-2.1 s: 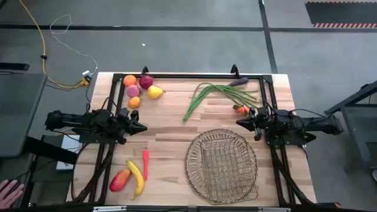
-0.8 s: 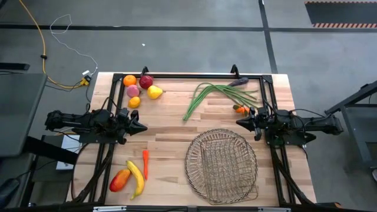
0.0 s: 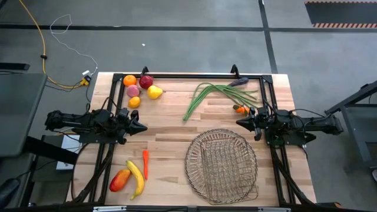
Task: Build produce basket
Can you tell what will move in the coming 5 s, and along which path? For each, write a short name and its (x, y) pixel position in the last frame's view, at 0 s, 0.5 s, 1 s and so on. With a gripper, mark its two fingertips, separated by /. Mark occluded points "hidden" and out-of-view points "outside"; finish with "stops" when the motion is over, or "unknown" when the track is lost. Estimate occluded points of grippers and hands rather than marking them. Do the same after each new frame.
robot's right gripper: (236, 122)/(236, 122) (236, 122)/(236, 122) (246, 106)/(246, 106) (247, 96)/(249, 95) (243, 107)/(252, 105) (240, 104)/(249, 103) (243, 104)/(247, 104) (244, 101)/(247, 101) (244, 103)/(248, 103) (243, 104)/(246, 104) (242, 108)/(246, 108)

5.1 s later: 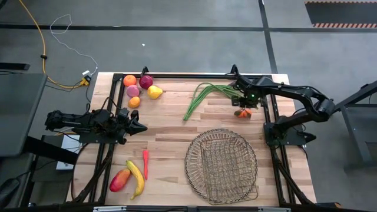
small tangerines with leaves: (243, 112) (243, 112) (243, 112) (243, 112) (244, 111) (245, 109) (233, 136) (231, 152) (229, 155) stops
robot's right gripper: (242, 108)/(246, 108) (243, 106)/(247, 106) (244, 107)/(247, 107) (244, 107)/(247, 107) (245, 107)/(246, 107) (246, 92)/(246, 92) (236, 118)/(236, 117) (234, 148)/(234, 148) (230, 149)/(230, 149) (229, 149)/(231, 148) (226, 141)/(233, 135)

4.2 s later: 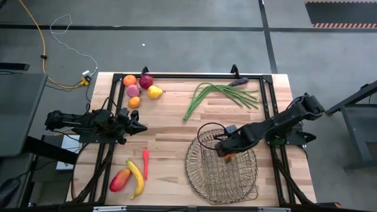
robot's left gripper: (147, 130)/(147, 130) (147, 130)/(147, 130) (147, 130)/(147, 130) (147, 130)/(147, 130) (147, 124)/(147, 124) (145, 118)/(145, 118) (144, 107)/(143, 110) (150, 98)/(150, 104) (158, 108)/(157, 120) (143, 148)/(135, 162) (139, 165)/(130, 177)
robot's right gripper: (230, 149)/(230, 149) (227, 148)/(233, 146) (234, 124)/(241, 116) (222, 111)/(224, 105) (218, 113)/(218, 106) (217, 105)/(218, 98) (217, 107)/(218, 100) (225, 111)/(225, 104) stops

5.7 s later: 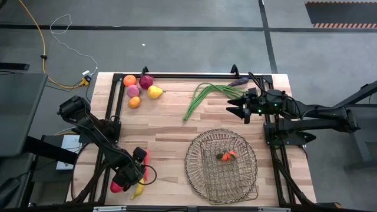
yellow banana: (137, 179) (137, 179) (137, 179) (144, 168) (155, 148) (177, 105) (193, 104) (194, 105) (196, 105) (199, 106) (202, 106)
robot's left gripper: (139, 164)/(131, 175) (138, 165)/(132, 174) (136, 167)/(132, 172) (130, 167)/(127, 172) (154, 141)/(153, 146) (178, 108)/(178, 111) (194, 109)/(194, 111) (196, 111)/(196, 113) (196, 111)/(196, 113) (196, 112)/(196, 113) (196, 107)/(196, 109)
robot's right gripper: (226, 108)/(227, 102) (226, 107)/(227, 101) (226, 107)/(227, 101) (226, 107)/(227, 101) (227, 102)/(227, 98) (213, 107)/(213, 99) (200, 103)/(200, 95) (199, 96)/(200, 87) (198, 97)/(199, 88) (194, 98)/(195, 89) (198, 95)/(198, 91)

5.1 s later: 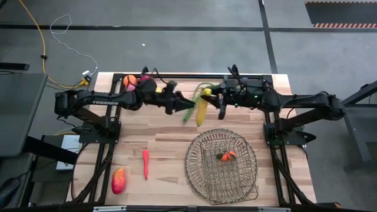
yellow banana: (203, 107) (226, 130) (233, 165) (235, 175) (236, 176) (235, 177) (230, 178) stops
robot's left gripper: (195, 103)/(194, 105) (179, 82)/(174, 88) (178, 83)/(173, 88) (178, 83)/(172, 88) (178, 83)/(172, 88) (178, 83)/(173, 88) (178, 82)/(173, 88) (177, 80)/(172, 84) (177, 83)/(171, 88) (179, 90)/(175, 97) (169, 100)/(168, 106)
robot's right gripper: (201, 95)/(202, 91) (218, 119)/(219, 115) (224, 158)/(226, 155) (227, 165)/(230, 162) (230, 164)/(234, 162) (234, 161)/(239, 158) (234, 161)/(242, 157) (227, 154)/(233, 148) (230, 125)/(235, 120) (218, 120)/(219, 114) (218, 112)/(218, 105)

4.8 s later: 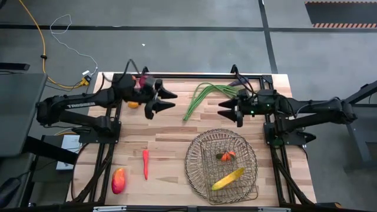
thin orange carrot: (145, 164) (145, 164) (145, 164) (145, 164) (145, 164) (145, 164) (145, 164) (145, 164) (145, 164) (150, 148) (158, 121)
robot's left gripper: (177, 97)/(175, 105) (161, 100)/(160, 107) (161, 100)/(160, 107) (162, 102)/(160, 108) (162, 95)/(159, 103) (158, 126)/(161, 132) (138, 145)/(149, 149) (139, 155)/(151, 157) (141, 156)/(151, 158) (146, 155)/(148, 156) (160, 119)/(162, 121)
robot's right gripper: (218, 113)/(218, 106) (218, 110)/(218, 101) (218, 106)/(218, 97) (218, 107)/(218, 98) (218, 107)/(218, 98) (218, 107)/(218, 98) (218, 107)/(218, 98) (218, 107)/(218, 99) (218, 108)/(218, 99) (218, 108)/(218, 99) (217, 105)/(218, 97)

